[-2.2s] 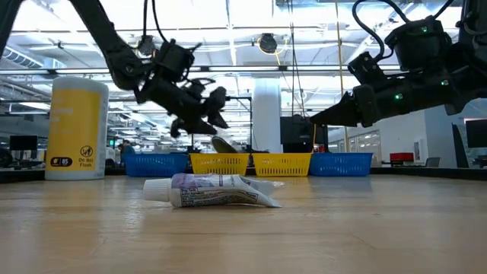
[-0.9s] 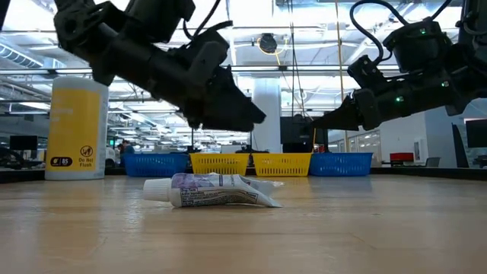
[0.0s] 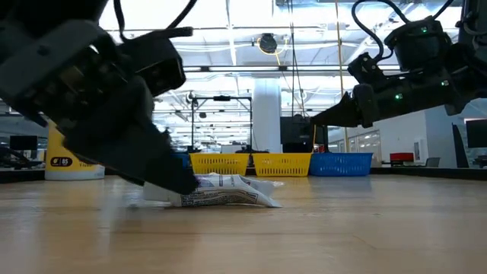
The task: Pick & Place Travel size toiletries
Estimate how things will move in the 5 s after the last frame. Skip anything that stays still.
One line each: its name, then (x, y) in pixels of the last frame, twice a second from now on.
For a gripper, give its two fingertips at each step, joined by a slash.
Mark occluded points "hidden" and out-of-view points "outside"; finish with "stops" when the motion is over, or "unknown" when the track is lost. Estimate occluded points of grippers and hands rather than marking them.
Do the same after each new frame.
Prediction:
small toothpaste tube: (211, 190) (232, 184) (258, 155) (264, 136) (266, 132) (268, 136) (284, 141) (304, 139) hidden hidden hidden
robot's left gripper: (189, 205)/(180, 198) (220, 198)/(220, 198) (266, 152)/(268, 153) (264, 137)/(267, 141) (267, 132)/(269, 136) (267, 134)/(269, 137) (241, 136)/(249, 150) (232, 157)/(247, 160) (234, 160)/(245, 165) stops
robot's right gripper: (310, 122)/(311, 122) (310, 117)/(309, 118) (300, 128)/(296, 136) (287, 133)/(287, 148) (269, 123)/(267, 138) (267, 132)/(267, 133) (284, 137)/(284, 139) (323, 131)/(324, 131) (330, 141)/(333, 142) (331, 144)/(337, 147) (314, 112)/(320, 114)

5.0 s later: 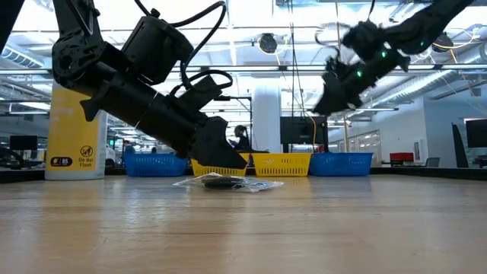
clear plastic packet with dark contents: (228, 183) (228, 183) (228, 183) (243, 182) (262, 181) (281, 181) (266, 165) (228, 137) (203, 126) (215, 139) (224, 147)
robot's left gripper: (234, 160)/(245, 164) (217, 146)/(227, 150) (188, 174)/(194, 166) (213, 194)/(222, 185) (213, 173)/(223, 170) (248, 190)/(258, 182) (261, 181)/(262, 181) (225, 107)/(226, 107) (195, 101)/(195, 101) (218, 118)/(218, 118) (228, 136)/(229, 137)
robot's right gripper: (314, 112)/(320, 114) (296, 117)/(295, 120) (317, 163)/(317, 164) (312, 176)/(313, 175) stops

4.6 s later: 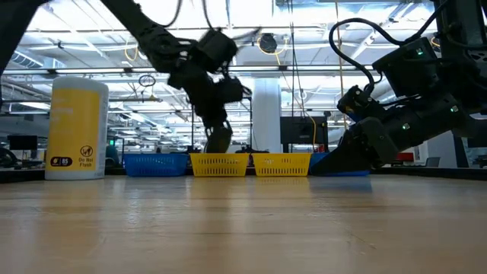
robot's left gripper: (222, 124)/(222, 124) (232, 139)/(232, 140) (231, 146)/(237, 150) (234, 142)/(245, 141) (214, 133)/(223, 134) (212, 150)/(213, 150) (213, 158)/(214, 158) (213, 107)/(213, 107) (175, 88)/(175, 87) (137, 78)/(137, 78) (124, 69)/(123, 69)

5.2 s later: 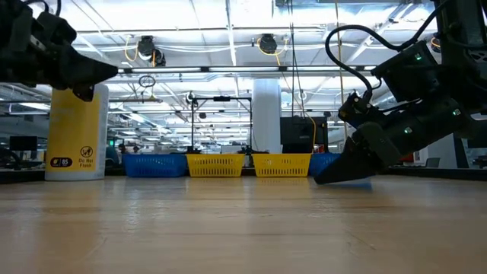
robot's left gripper: (118, 71)/(118, 71) (122, 91)/(121, 90) (116, 69)/(115, 68) stops
robot's right gripper: (318, 186)/(319, 186) (318, 186)/(320, 186) (318, 185)/(320, 185) (316, 175)/(317, 177) (345, 123)/(344, 128) (353, 47)/(351, 51) (363, 43)/(360, 47) (368, 103)/(367, 106) (391, 81)/(387, 83) (393, 78)/(389, 81) (391, 57)/(387, 61)

